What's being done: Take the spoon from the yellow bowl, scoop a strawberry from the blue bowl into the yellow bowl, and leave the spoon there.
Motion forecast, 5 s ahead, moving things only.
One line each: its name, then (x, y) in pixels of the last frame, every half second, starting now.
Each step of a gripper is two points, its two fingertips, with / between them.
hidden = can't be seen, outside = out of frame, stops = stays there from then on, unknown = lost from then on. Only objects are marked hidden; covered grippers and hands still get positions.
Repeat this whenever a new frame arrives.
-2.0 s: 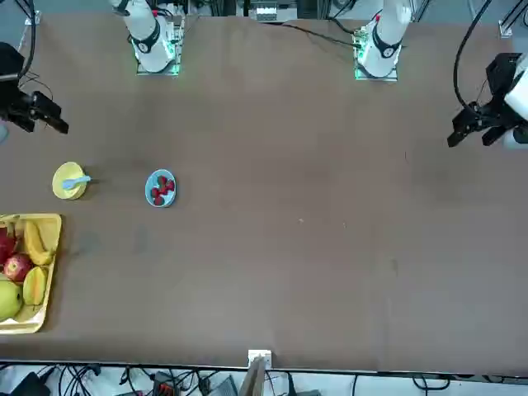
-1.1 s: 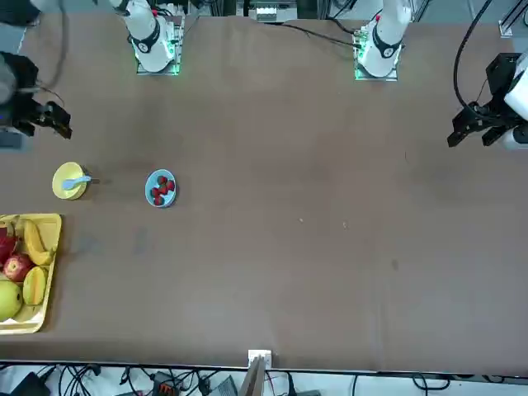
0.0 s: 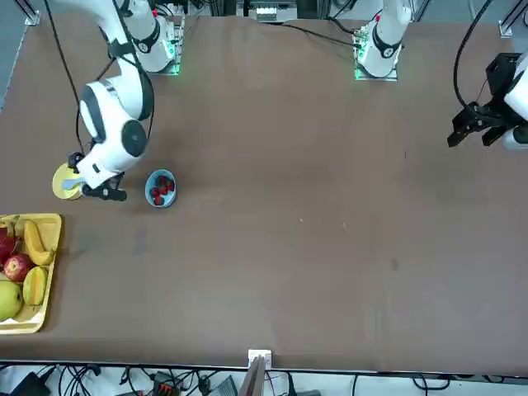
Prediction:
left gripper: (86, 183)/(73, 167) (89, 181)/(79, 172) (89, 182)/(82, 174) (86, 182)/(78, 173) (85, 183)/(77, 174) (84, 183)/(75, 175) stops

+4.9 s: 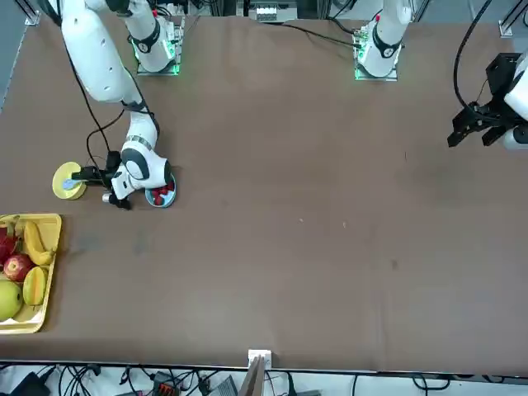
light blue spoon: (74, 181) (74, 181) (74, 181) (74, 181) (74, 181) (74, 182) (73, 183) (66, 186) (75, 184) hidden (152, 189)
left gripper: (80, 183)/(72, 176) (80, 183)/(73, 176) (80, 183)/(72, 176) (80, 183)/(72, 176) (80, 183)/(72, 176) (78, 182)/(74, 177) (75, 181)/(73, 178) (69, 184)/(67, 180) (74, 183)/(71, 179) (100, 179)/(97, 176) (132, 186)/(133, 182)

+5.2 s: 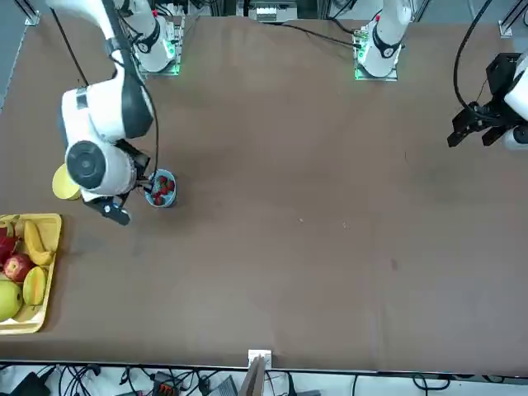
light blue spoon: (152, 189) (158, 196) (158, 196) (158, 195) (159, 194) (161, 192) (164, 189) (167, 188) (167, 188) (167, 191) hidden
left gripper: (148, 189)/(152, 186) (153, 196)/(157, 193) (151, 199)/(156, 196) (151, 197)/(155, 193) (152, 194)/(156, 191) (153, 191)/(158, 187) (158, 187)/(162, 184) (163, 185)/(167, 183) (165, 185)/(170, 183) stops

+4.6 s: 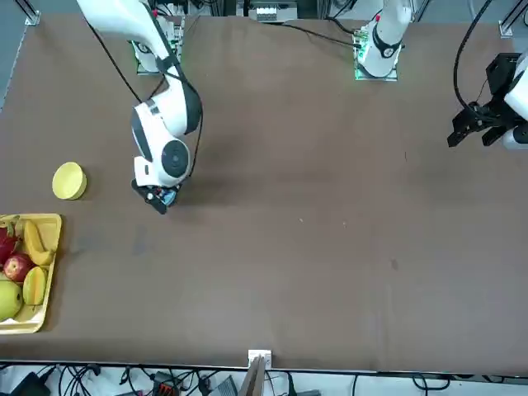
light blue spoon: (167, 191) hidden hidden hidden (170, 186) (171, 186) (172, 185) (172, 185) (167, 183) (160, 178) (148, 172)
red strawberry: hidden hidden hidden hidden (163, 190) (164, 190) (166, 190) (166, 191) (160, 189) (151, 182) (139, 175)
left gripper: (168, 186)/(172, 183) (167, 183)/(169, 180) (167, 180)/(167, 177) (168, 180)/(167, 177) (170, 180)/(168, 177) (172, 180)/(170, 176) (175, 179)/(173, 175) (176, 179)/(173, 175) (172, 177)/(170, 173) (166, 172)/(163, 167) (154, 166)/(151, 162)

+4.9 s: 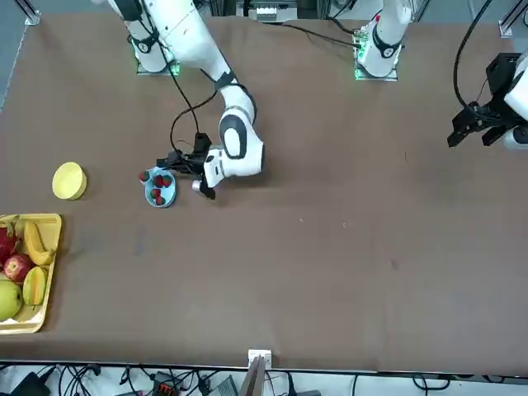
light blue spoon: (153, 172) (133, 169) (112, 165) (95, 166) (82, 171) (80, 173) (78, 175) (77, 172) (75, 174) (71, 173) (77, 176)
red strawberry: (144, 177) (123, 172) (103, 167) (87, 167) (75, 172) (73, 173) (71, 174) (71, 184) stops
left gripper: (159, 167)/(157, 163) (138, 165)/(136, 161) (117, 163)/(115, 159) (99, 165)/(96, 161) (83, 171)/(81, 167) (81, 175)/(79, 170) (78, 179)/(77, 174) (73, 180)/(74, 175) (71, 181)/(72, 177) (67, 180)/(68, 175) (75, 182)/(74, 176)

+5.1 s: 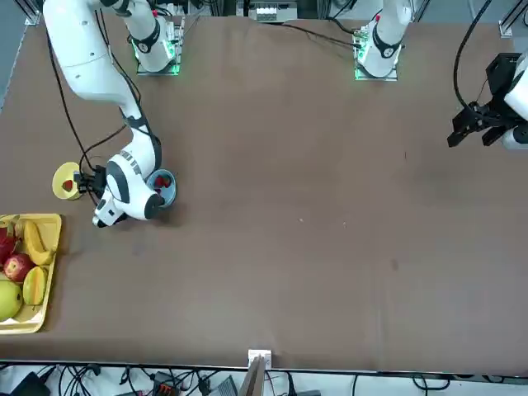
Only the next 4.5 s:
left gripper: (78, 183)/(76, 176) (79, 185)/(77, 178) (80, 187)/(77, 180) (76, 191)/(74, 185) (75, 198)/(74, 190) (64, 197)/(60, 190) (81, 183)/(55, 181) (83, 165)/(50, 165) (78, 147)/(44, 147) (72, 129)/(39, 130)

